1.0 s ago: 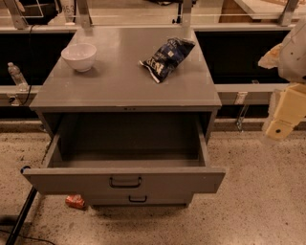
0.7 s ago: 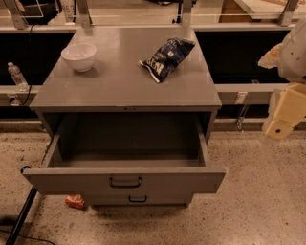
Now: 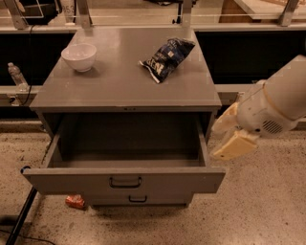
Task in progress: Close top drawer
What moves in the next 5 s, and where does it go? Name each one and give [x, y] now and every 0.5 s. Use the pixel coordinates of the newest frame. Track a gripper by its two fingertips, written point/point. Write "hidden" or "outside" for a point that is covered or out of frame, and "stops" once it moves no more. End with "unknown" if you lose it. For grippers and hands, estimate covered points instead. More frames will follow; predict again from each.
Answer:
grey top drawer: [128, 152] [128, 152] [128, 152] [128, 152] [128, 152] [128, 152] [128, 152] [128, 152] [128, 150] [129, 145] [129, 139]
robot gripper with yellow fingers: [213, 130]/[212, 155] [190, 167]/[191, 171] [183, 179]/[184, 182] [180, 184]/[181, 187] [173, 192]/[174, 195] [167, 201]/[168, 204] [163, 199]/[164, 202] [163, 192]/[164, 195] [166, 186]/[167, 189] [168, 178]/[169, 181] [167, 173]/[168, 176]

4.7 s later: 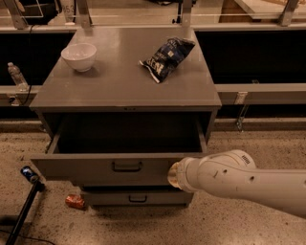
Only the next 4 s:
grey top drawer: [129, 143] [129, 138] [130, 134] [130, 130] [131, 127] stops
robot gripper with yellow fingers: [168, 176]/[169, 179] [166, 171]/[167, 174] [168, 165]/[169, 168] [170, 158]/[171, 161] [170, 153]/[171, 156] [169, 151]/[169, 154] [171, 153]/[172, 156] [175, 156]/[176, 159] [180, 159]/[180, 162]

